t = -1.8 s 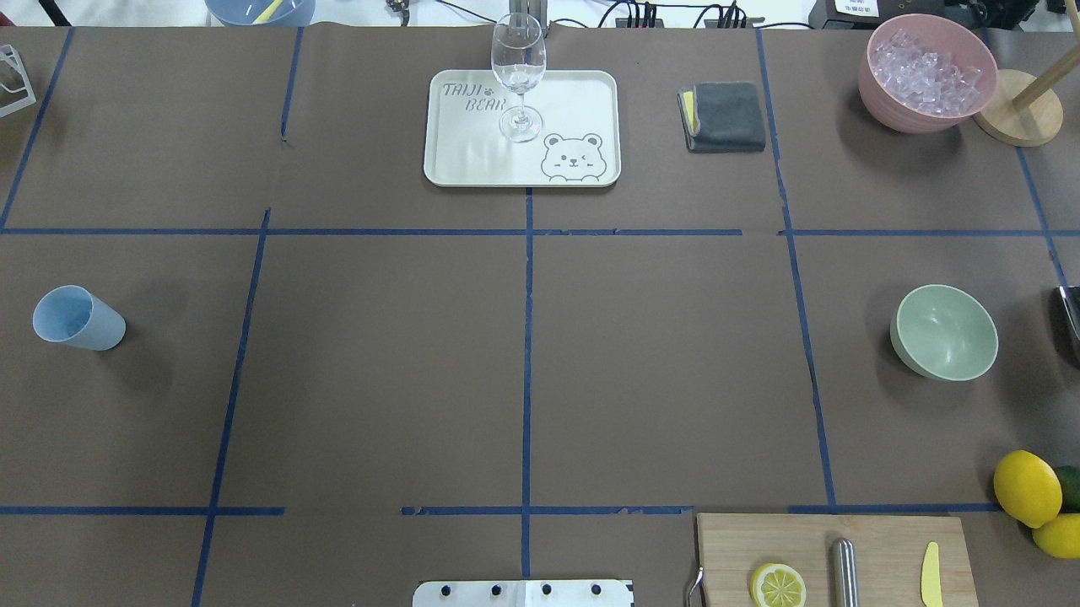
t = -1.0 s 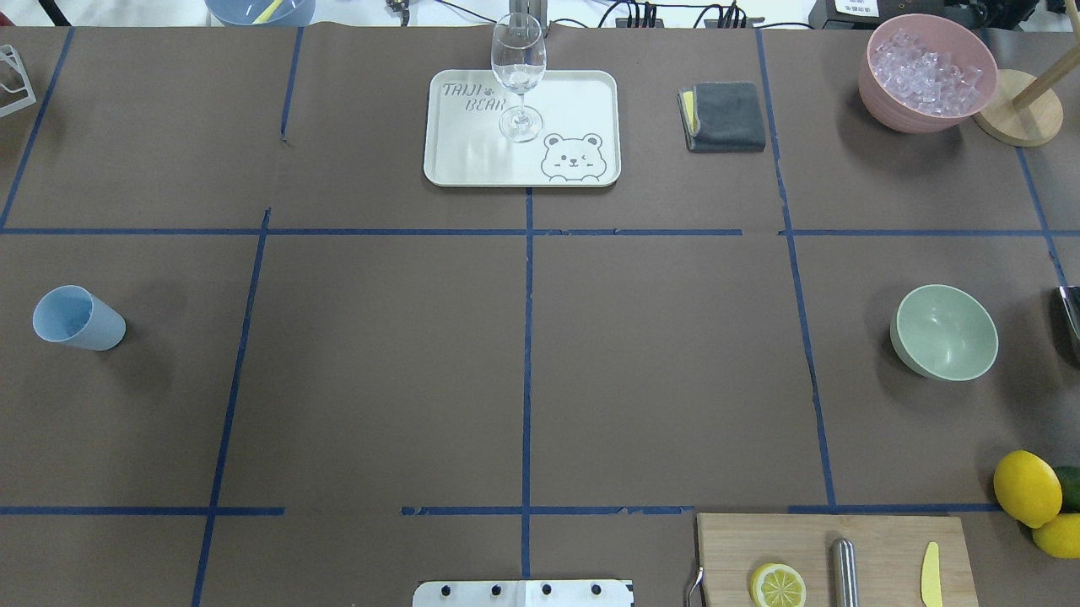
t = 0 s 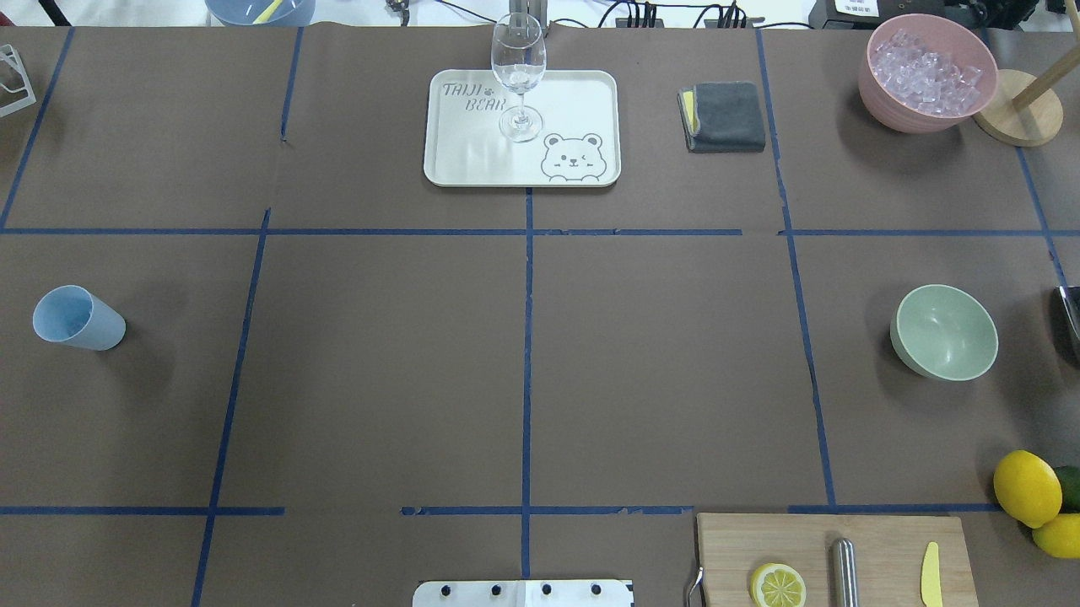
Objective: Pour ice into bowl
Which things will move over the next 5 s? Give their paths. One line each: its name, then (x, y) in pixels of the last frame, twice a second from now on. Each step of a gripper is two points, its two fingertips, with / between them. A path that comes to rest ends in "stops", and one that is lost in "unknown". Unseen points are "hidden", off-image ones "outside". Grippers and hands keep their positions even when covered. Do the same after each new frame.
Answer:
green bowl: (943, 332) (943, 332) (943, 332) (943, 332) (943, 332) (943, 332) (943, 332) (878, 324) (779, 310) (595, 318) (469, 320)
robot's right gripper: outside outside outside outside (1017, 315)/(1074, 314) (969, 339)/(1024, 339) (958, 348)/(991, 347) (948, 338)/(952, 338) (800, 327)/(803, 328) (578, 346)/(581, 347) (483, 342)/(486, 344)

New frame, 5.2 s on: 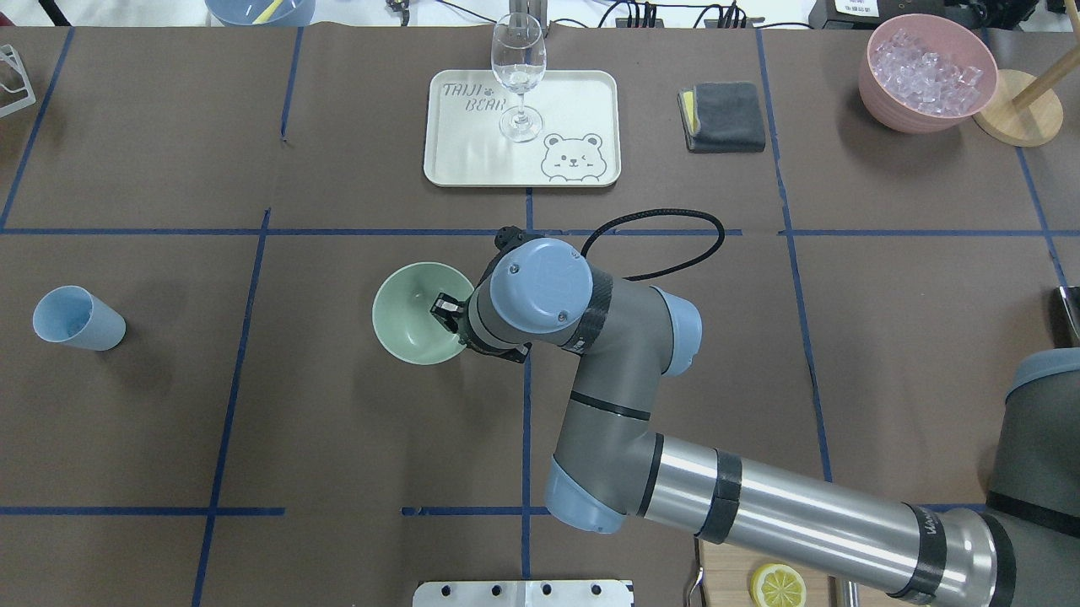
robot's left gripper: outside outside outside outside/(18, 255) outside/(3, 334) outside/(22, 380) outside/(50, 377) (11, 324)/(69, 345) (19, 316)/(77, 336) (8, 310)/(73, 326) (35, 311)/(99, 322)
robot's right gripper: (467, 338)/(471, 340) (449, 336)/(474, 351) (513, 275)/(569, 318) (741, 215)/(797, 258) (823, 199)/(880, 237) (830, 197)/(887, 235) stops

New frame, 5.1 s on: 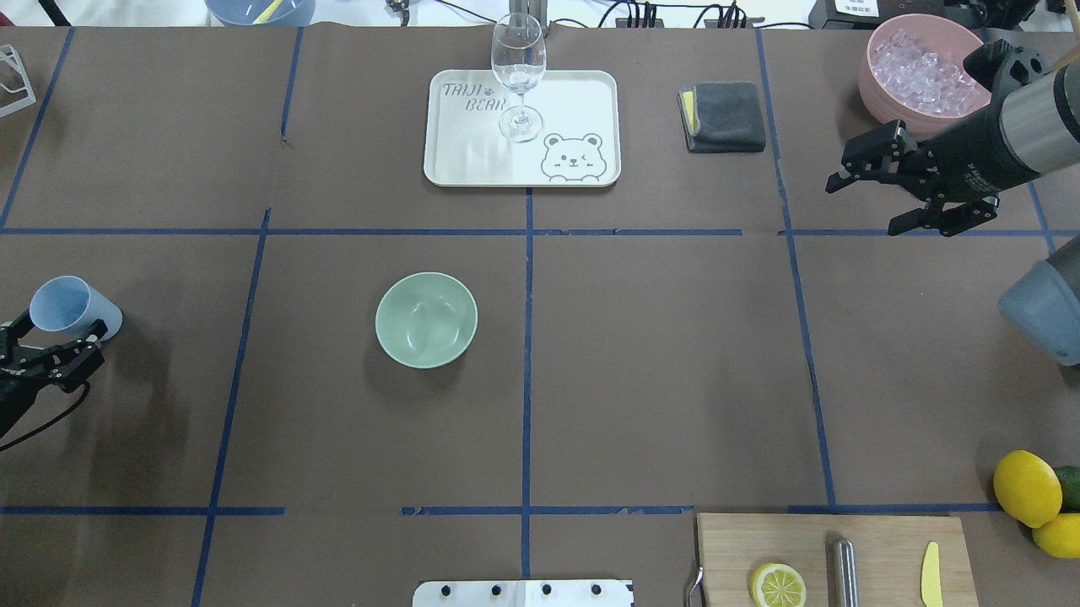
light blue cup: (76, 310) (79, 309) (82, 306) (77, 300) (79, 292) (132, 271) (244, 259) (324, 269) (370, 276) (368, 271) (353, 264)
clear ice cubes: hidden hidden hidden hidden hidden hidden (282, 263) (319, 276) (365, 282) hidden hidden
robot's left gripper: (38, 310)/(101, 321) (59, 302)/(123, 311) (71, 302)/(133, 310) (58, 287)/(116, 293) (62, 280)/(109, 285) (129, 251)/(175, 267) (253, 235)/(294, 266) (320, 237)/(354, 277) (371, 240)/(391, 282) (381, 236)/(382, 275) (377, 233)/(361, 265)
robot's right gripper: (830, 188)/(887, 227) (833, 186)/(889, 225) (833, 185)/(889, 224) (833, 185)/(890, 224) (835, 183)/(891, 222) (844, 173)/(900, 214) (858, 167)/(914, 209) (865, 170)/(921, 212) (869, 175)/(925, 217) (876, 177)/(932, 219) (879, 175)/(935, 216)

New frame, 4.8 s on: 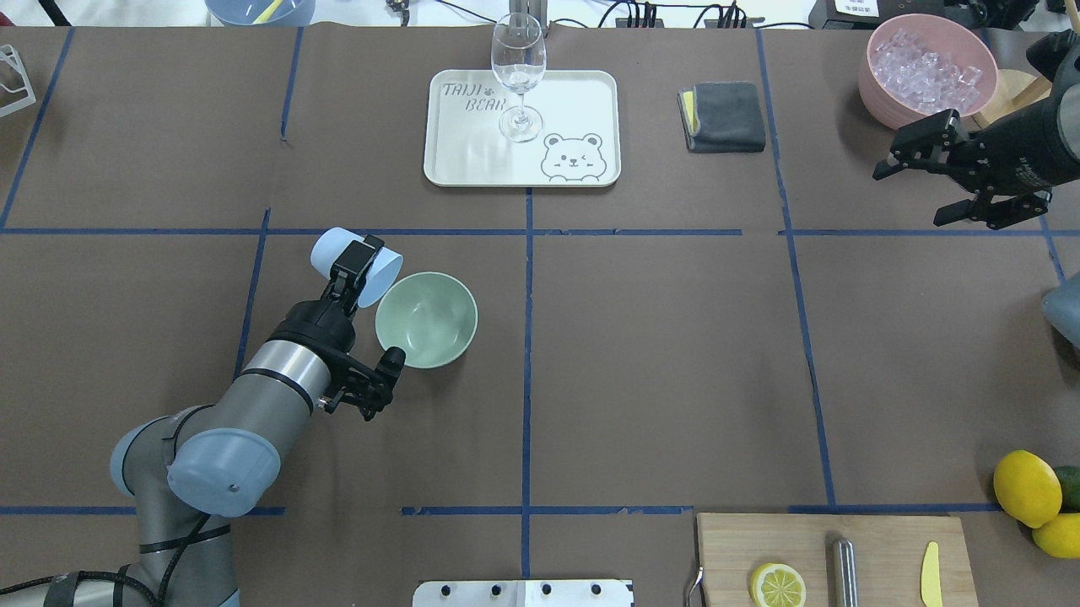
light blue cup: (356, 266) (348, 261) (347, 262) (343, 275) (338, 288) (329, 292) (215, 287) (121, 301) (75, 303) stops
clear ice cubes: hidden (406, 305) (427, 325) stops
robot's left gripper: (380, 235)/(369, 270) (376, 233)/(356, 262) (375, 234)/(354, 262) (363, 231)/(358, 266) (328, 253)/(353, 292) (286, 273)/(329, 300) (201, 270)/(252, 280) (105, 287)/(154, 292) (59, 289)/(109, 292) (54, 292)/(104, 295) (58, 299)/(107, 301)
robot's right gripper: (877, 175)/(933, 217) (883, 177)/(939, 219) (884, 179)/(940, 221) (853, 191)/(910, 230) (813, 214)/(871, 248) (807, 214)/(866, 247) stops

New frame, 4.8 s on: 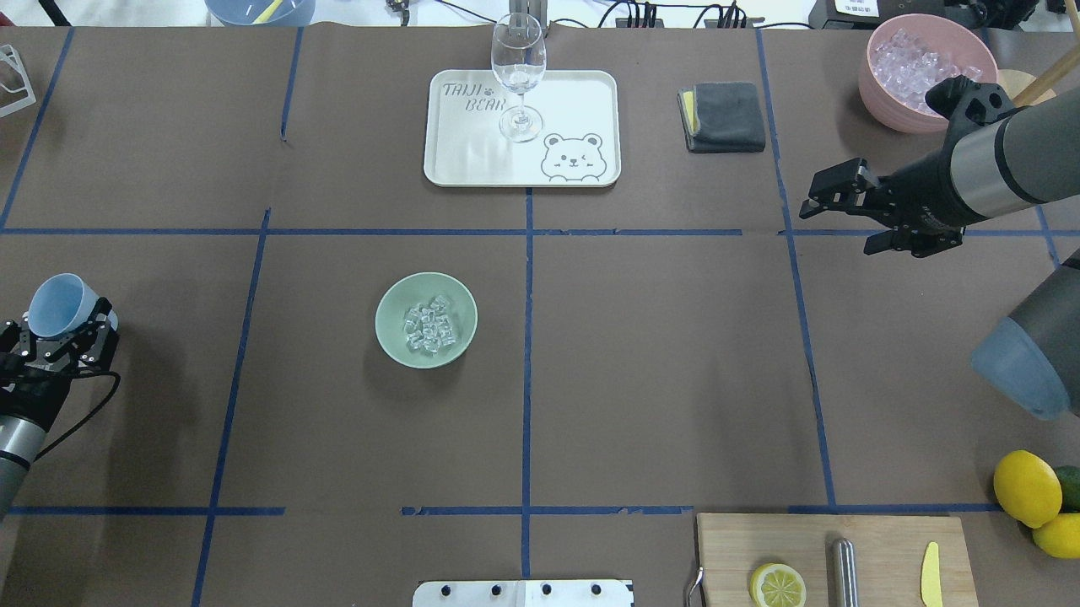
light blue cup: (71, 310) (74, 316) (76, 327) (70, 334) stops
robot's left gripper: (56, 297)/(106, 299) (62, 301)/(111, 304) (53, 318)/(119, 324) (40, 351)/(103, 367) (15, 387)/(73, 419) outside outside outside outside outside outside
robot's right gripper: (804, 213)/(863, 246) (802, 214)/(861, 247) (802, 214)/(861, 247) (802, 214)/(861, 246) (803, 214)/(862, 246) (778, 235)/(837, 267) (715, 255)/(774, 289) (584, 303)/(646, 336) (488, 304)/(547, 337) (460, 306)/(516, 337) (453, 317)/(496, 341)

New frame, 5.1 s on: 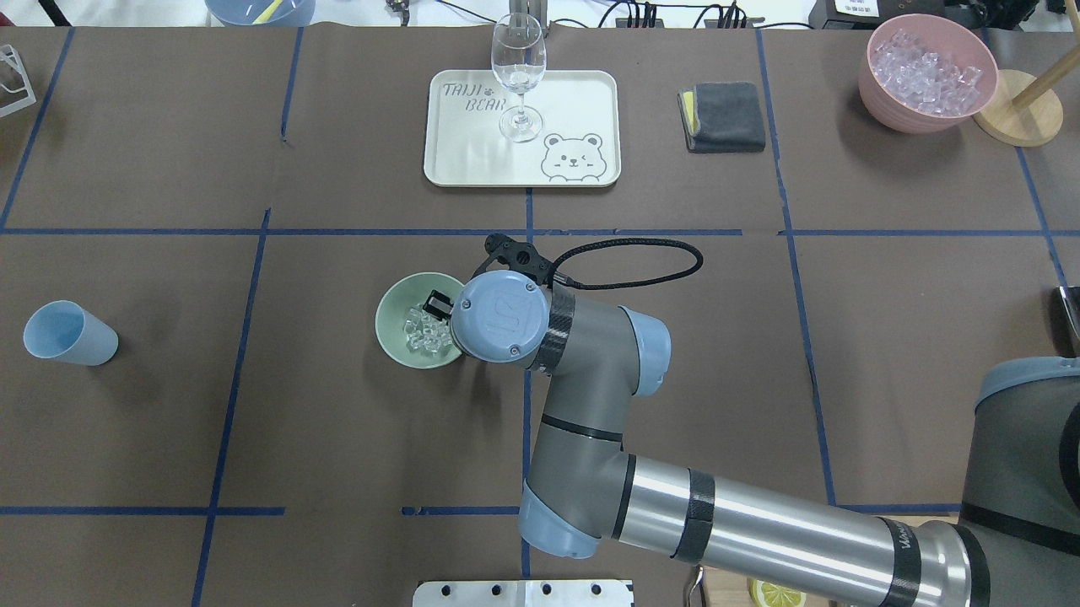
green bowl: (425, 320) (422, 307) (561, 261) (775, 276) (833, 287) (892, 312) (906, 322) stops
clear ice cubes: (429, 329) (421, 317) (554, 277) (764, 291) (818, 302) (877, 328) (891, 335) stops
robot's right gripper: (458, 321)/(490, 339) (470, 318)/(472, 319) (609, 286)/(612, 288) (816, 288)/(818, 289) (931, 310)/(933, 311) (943, 325)/(945, 325) (943, 328)/(946, 329) (939, 325)/(961, 329) (991, 284)/(1045, 300) outside outside

